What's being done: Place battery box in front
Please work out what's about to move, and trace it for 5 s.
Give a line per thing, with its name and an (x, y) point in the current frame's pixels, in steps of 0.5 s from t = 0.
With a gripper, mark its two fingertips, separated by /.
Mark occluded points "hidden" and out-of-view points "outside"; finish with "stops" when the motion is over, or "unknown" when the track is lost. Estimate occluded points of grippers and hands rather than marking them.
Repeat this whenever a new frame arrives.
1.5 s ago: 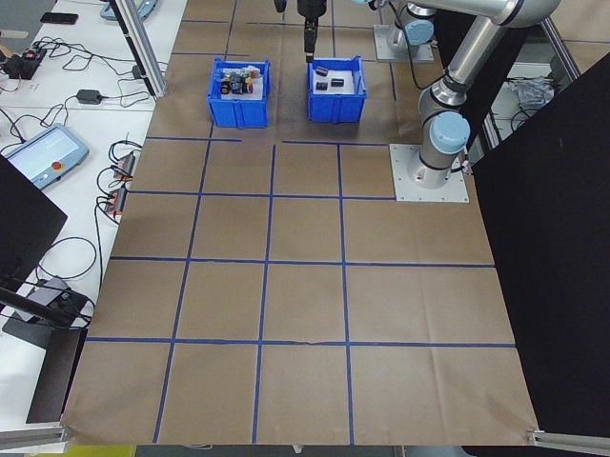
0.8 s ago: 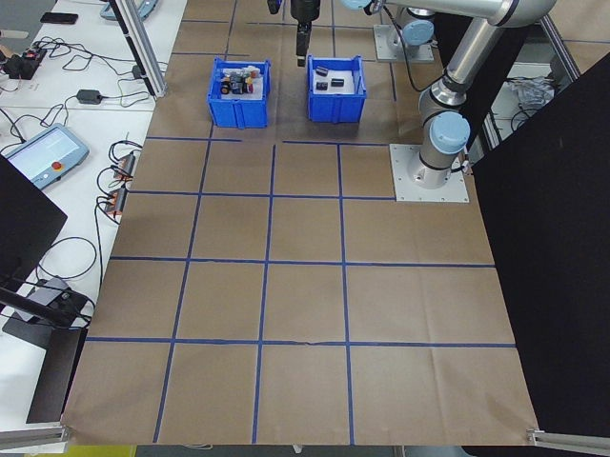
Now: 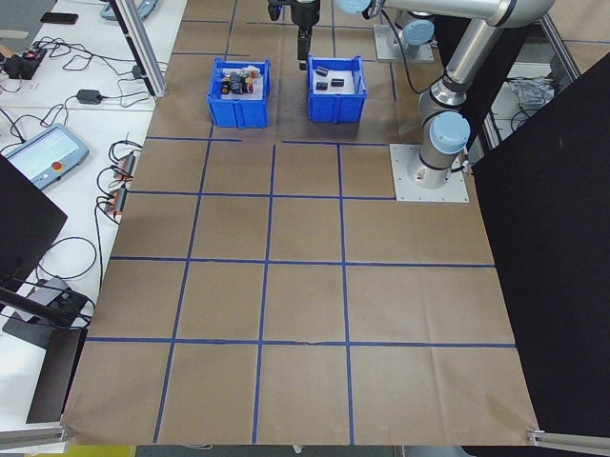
blue bin with colored push buttons: (239, 93) (239, 93) (239, 93) (239, 93) (239, 93) (239, 93) (239, 93) (239, 93) (237, 89) (236, 65) (235, 30)
left gripper: outside outside (245, 16)/(266, 28) (246, 31)/(270, 38) (248, 51)/(275, 52) (250, 63)/(276, 63) (252, 74)/(275, 74) (253, 85)/(275, 85) (257, 80)/(268, 80) outside outside
right gripper: (303, 56)/(303, 70) (307, 54)/(316, 67) (310, 53)/(330, 65) (324, 57)/(348, 65) (340, 64)/(368, 66) (344, 70)/(370, 70) (345, 76)/(370, 76) (346, 81)/(370, 82) (352, 83)/(364, 83) (352, 84)/(360, 85) (349, 85)/(356, 86)

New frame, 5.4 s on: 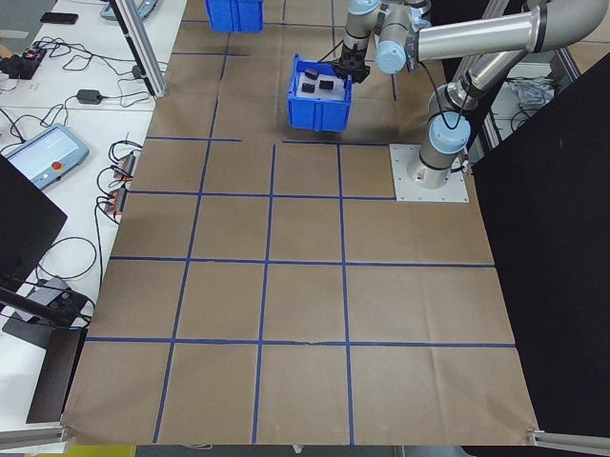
blue bin with black batteries: (319, 94) (285, 95) (250, 97) (230, 90) (225, 76) (225, 77) (226, 82) stops
blue bin with colored push buttons: (234, 2) hidden hidden hidden (291, 0) (297, 10) (304, 23) (309, 37) (312, 52) (316, 67) (317, 74)
left gripper: outside outside outside outside outside outside (328, 16)/(335, 16) (330, 25)/(337, 25) (333, 41)/(340, 41) (337, 56)/(343, 56) (335, 58)/(345, 59)
right gripper: (346, 86)/(353, 87) (311, 86)/(318, 87) (276, 86)/(283, 87) (255, 79)/(262, 80) (248, 65)/(255, 66) (244, 60)/(257, 63) (240, 57)/(262, 63) (249, 54)/(270, 63) (266, 52)/(279, 63) (283, 50)/(288, 63) (290, 49)/(291, 63)

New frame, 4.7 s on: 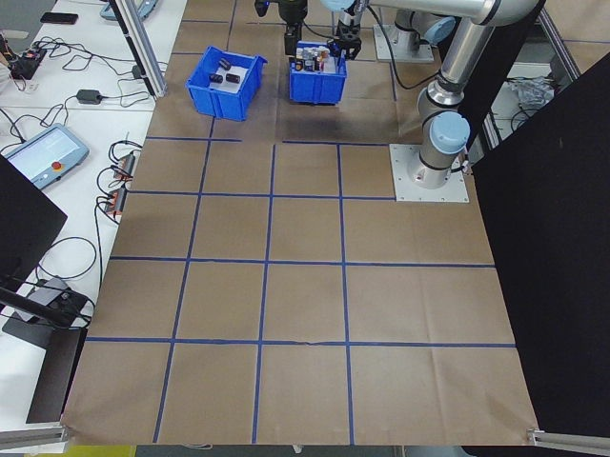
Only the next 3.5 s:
left gripper: (338, 63)/(345, 63) (332, 55)/(345, 56) (326, 47)/(344, 49) (320, 39)/(344, 42) outside outside outside outside

